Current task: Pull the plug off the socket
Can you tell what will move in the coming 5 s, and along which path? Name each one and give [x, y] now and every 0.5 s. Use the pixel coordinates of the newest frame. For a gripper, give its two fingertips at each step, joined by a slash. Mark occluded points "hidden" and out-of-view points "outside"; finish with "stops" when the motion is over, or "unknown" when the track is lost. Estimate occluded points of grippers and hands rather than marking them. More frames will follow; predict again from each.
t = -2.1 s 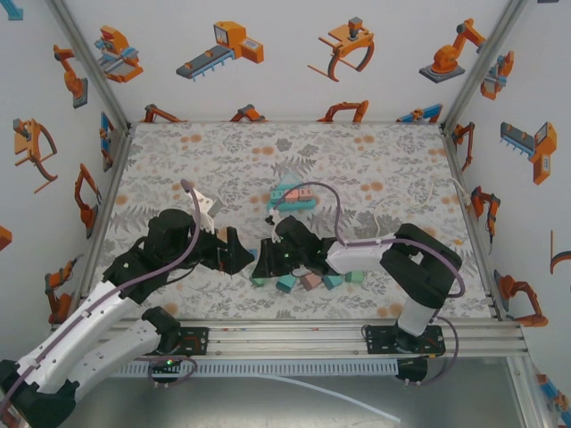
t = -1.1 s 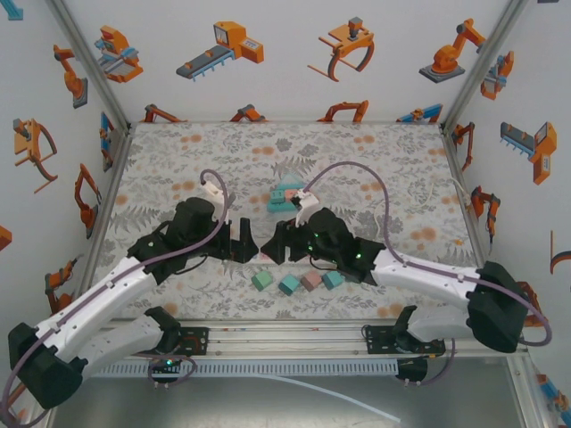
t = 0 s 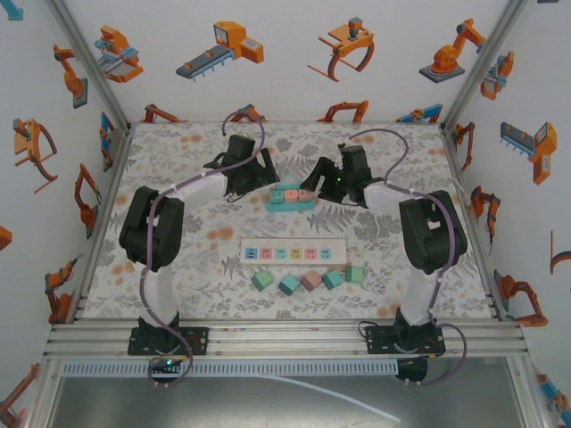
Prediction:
teal triangular socket: [291, 195] [287, 210] [283, 224] stops
dusty pink plug: [305, 194] [300, 208] [296, 228] [296, 228] [296, 228] [296, 228] [296, 228] [296, 227] hidden hidden hidden
salmon plug: [291, 195] [286, 209] [281, 226] stops
teal plug: [277, 196] [272, 211] [267, 225] stops
robot's left gripper: [253, 176]/[275, 168] [262, 198]/[277, 193] [257, 191]/[277, 190] [269, 184]/[288, 190] [270, 195]/[287, 199] [270, 197]/[285, 201] [270, 197]/[285, 201] [269, 195]/[284, 198] [282, 205]/[296, 207] stops
robot's right gripper: [308, 174]/[322, 182] [297, 188]/[308, 193] [300, 196]/[316, 199] [306, 212]/[320, 190] [292, 229]/[297, 208] [285, 230]/[288, 215] [284, 229]/[286, 220] [284, 228]/[285, 218] [287, 232]/[287, 222] stops

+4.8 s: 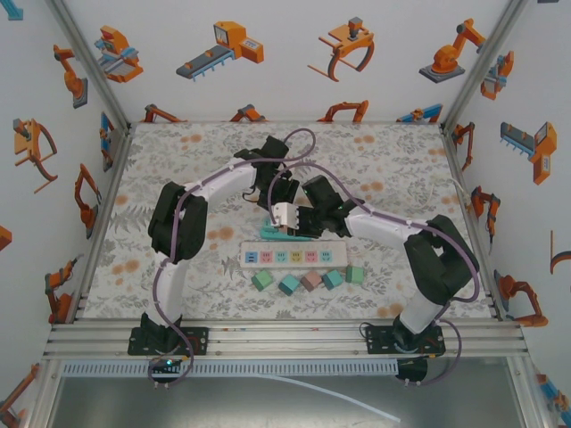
dusty pink plug: hidden hidden hidden [338, 204] [347, 220] [346, 232] [348, 234] hidden hidden hidden hidden
robot's left gripper: [283, 203]/[295, 207] [283, 203]/[295, 207] [282, 201]/[296, 206] [272, 179]/[293, 188] [300, 203]/[305, 232] [301, 205]/[303, 238] [298, 202]/[302, 236] [273, 173]/[292, 195] [262, 179]/[285, 185] [263, 197]/[282, 198] [265, 205]/[281, 206]
robot's right gripper: [287, 232]/[287, 222] [287, 231]/[287, 221] [287, 220]/[290, 210] [331, 193]/[339, 190] [353, 203]/[359, 208] [346, 215]/[352, 221] [351, 217]/[362, 225] [329, 196]/[345, 192] [288, 239]/[294, 213] [277, 236]/[279, 215] [273, 227]/[274, 217]

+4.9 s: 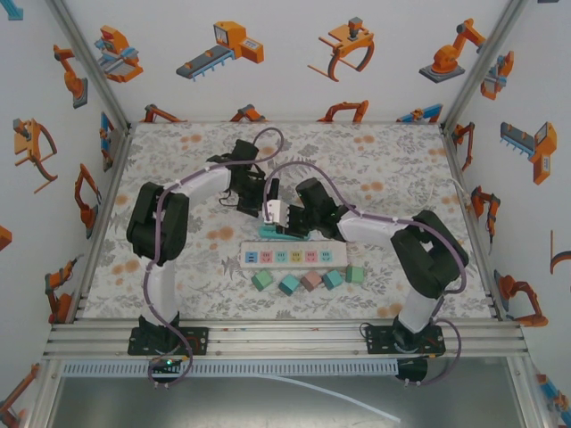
salmon plug: hidden [285, 223] [285, 222] [285, 221] [282, 221] [278, 222] [275, 225] [280, 219] [313, 197] [331, 189] [328, 202]
robot's left gripper: [265, 204]/[281, 205] [267, 206]/[282, 207] [267, 205]/[281, 206] [268, 203]/[281, 204] [265, 201]/[278, 203] [262, 200]/[276, 202] [264, 203]/[281, 203] [265, 202]/[281, 203] [259, 187]/[279, 190] [279, 177]/[288, 192] [290, 189]/[294, 211]
robot's right gripper: [273, 229]/[274, 218] [274, 227]/[274, 217] [274, 227]/[275, 217] [273, 224]/[274, 214] [267, 222]/[268, 213] [264, 225]/[265, 216] [264, 230]/[264, 220] [263, 224]/[264, 214] [281, 197]/[286, 188] [338, 181]/[344, 185] [323, 203]/[328, 209]

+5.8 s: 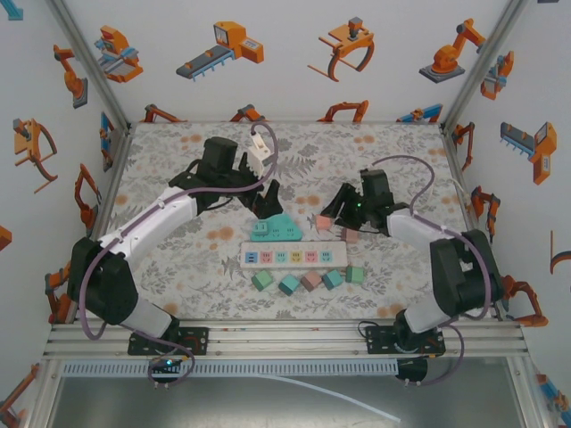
teal triangular socket: [276, 226] [276, 226] [276, 226] [275, 225] [273, 222] [273, 221] [273, 220] [274, 218] [274, 218] [272, 216] [268, 214]
robot's left gripper: [271, 178]/[288, 198] [253, 175]/[277, 189] [257, 199]/[278, 206] [246, 195]/[265, 197] [243, 190]/[263, 188] [257, 169]/[273, 187] [267, 205]/[269, 234] [274, 204]/[273, 223] [274, 214]/[273, 224] [274, 214]/[274, 224] [267, 210]/[268, 219]
robot's right gripper: [329, 201]/[341, 208] [295, 195]/[309, 189] [269, 243]/[276, 226] [267, 240]/[273, 223] [259, 218]/[264, 203] [273, 202]/[287, 199] [274, 204]/[288, 203] [275, 203]/[288, 202] [275, 202]/[288, 202] [275, 202]/[287, 201] [269, 199]/[283, 196]

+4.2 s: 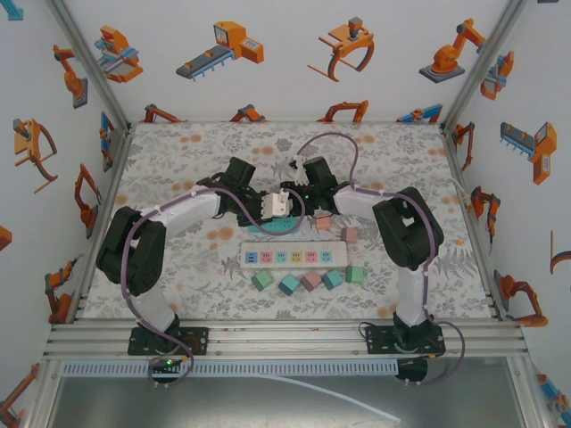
robot's left gripper: [274, 214]/[274, 224] [270, 212]/[271, 222] [267, 208]/[268, 217] [270, 211]/[269, 221] [264, 179]/[269, 190] [266, 171]/[274, 171] [297, 211]/[305, 209] [298, 218]/[306, 216] [289, 217]/[305, 214] [254, 194]/[278, 200] [189, 212]/[219, 214]
robot's right gripper: [275, 202]/[287, 202] [271, 201]/[284, 200] [269, 197]/[283, 194] [269, 196]/[282, 193] [274, 199]/[290, 196] [314, 183]/[332, 182] [337, 215]/[361, 215] [342, 220]/[367, 220] [347, 221]/[373, 222] [375, 207]/[410, 213] [399, 205]/[431, 215]

